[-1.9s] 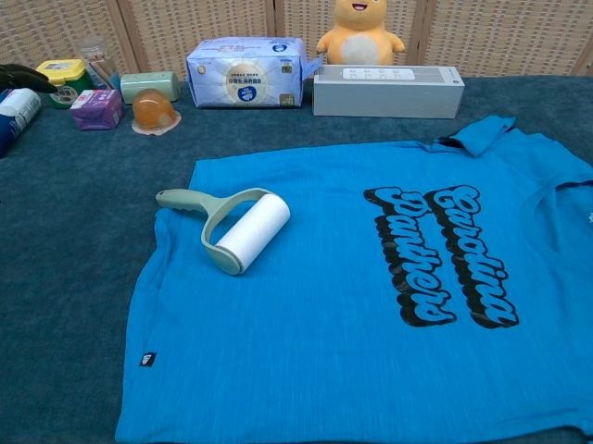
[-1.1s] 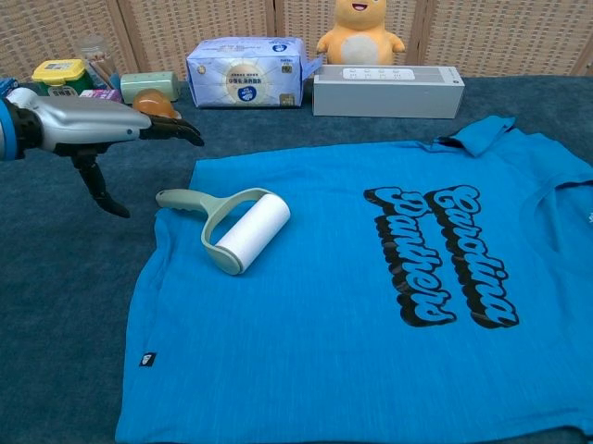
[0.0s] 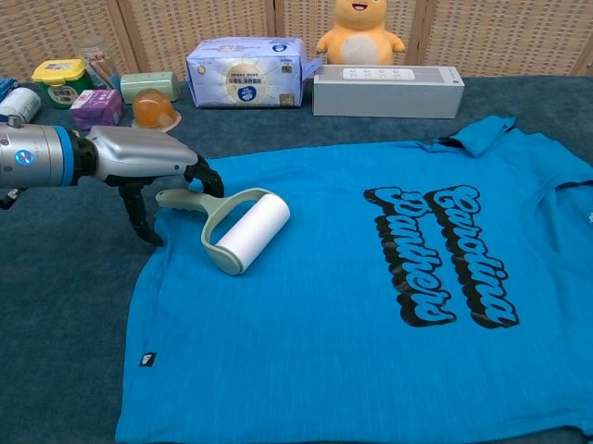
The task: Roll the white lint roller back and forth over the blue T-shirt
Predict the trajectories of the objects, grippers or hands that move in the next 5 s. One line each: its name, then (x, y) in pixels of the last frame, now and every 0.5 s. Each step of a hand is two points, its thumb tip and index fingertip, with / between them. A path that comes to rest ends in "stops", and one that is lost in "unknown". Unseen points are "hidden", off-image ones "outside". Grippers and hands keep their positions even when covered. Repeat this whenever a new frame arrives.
white lint roller with green handle: (233, 225) (221, 227) (227, 205) (228, 191) (229, 178) (223, 168) (211, 165) (202, 181) (203, 189) (216, 202) (243, 206)
five-fingered robot hand: (162, 244)/(221, 196) (176, 239)/(212, 199) (196, 220)/(215, 179) (191, 207)/(213, 175) (183, 195)/(212, 170) (180, 186)/(208, 160) (170, 177)/(198, 156) (162, 190)/(190, 169) (163, 195)/(192, 175) (176, 207)/(205, 186) (204, 212)/(232, 191)

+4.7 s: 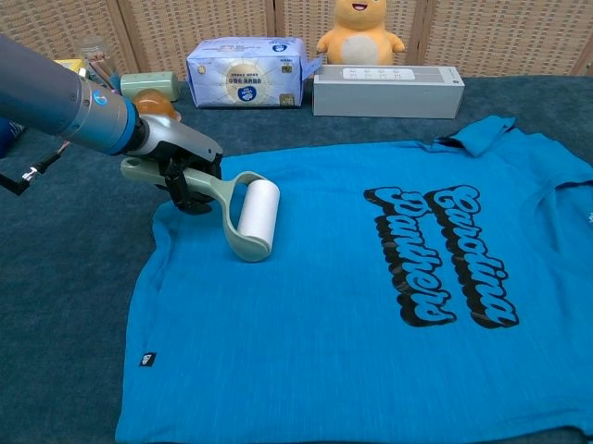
white lint roller with green handle: (224, 203) (255, 208) (280, 214) (318, 221) (323, 224) (275, 217) (217, 210) (174, 203) (205, 207) (266, 221) (281, 224)
five-fingered robot hand: (186, 209)/(214, 188) (216, 214)/(244, 192) (243, 221)/(270, 198) (280, 227)/(306, 203) (283, 229)/(310, 205) (233, 222)/(261, 199) (175, 212)/(203, 190) (132, 204)/(162, 183) (163, 208)/(192, 186) (222, 221)/(251, 200) (237, 224)/(266, 203)

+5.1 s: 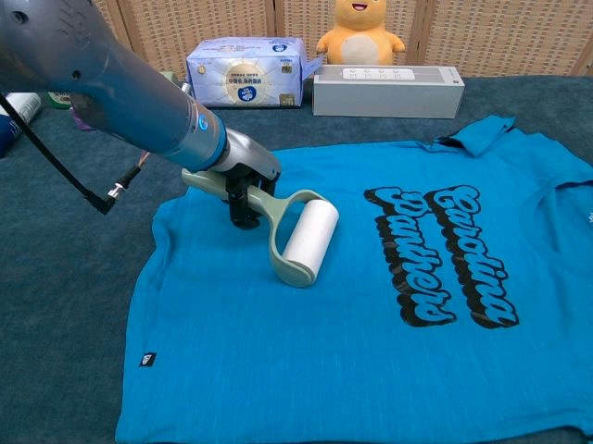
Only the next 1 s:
white lint roller with green handle: (282, 224) (215, 203) (199, 192)
five-fingered robot hand: (238, 224)/(267, 203) (174, 202)/(202, 181) (163, 192)/(192, 173)

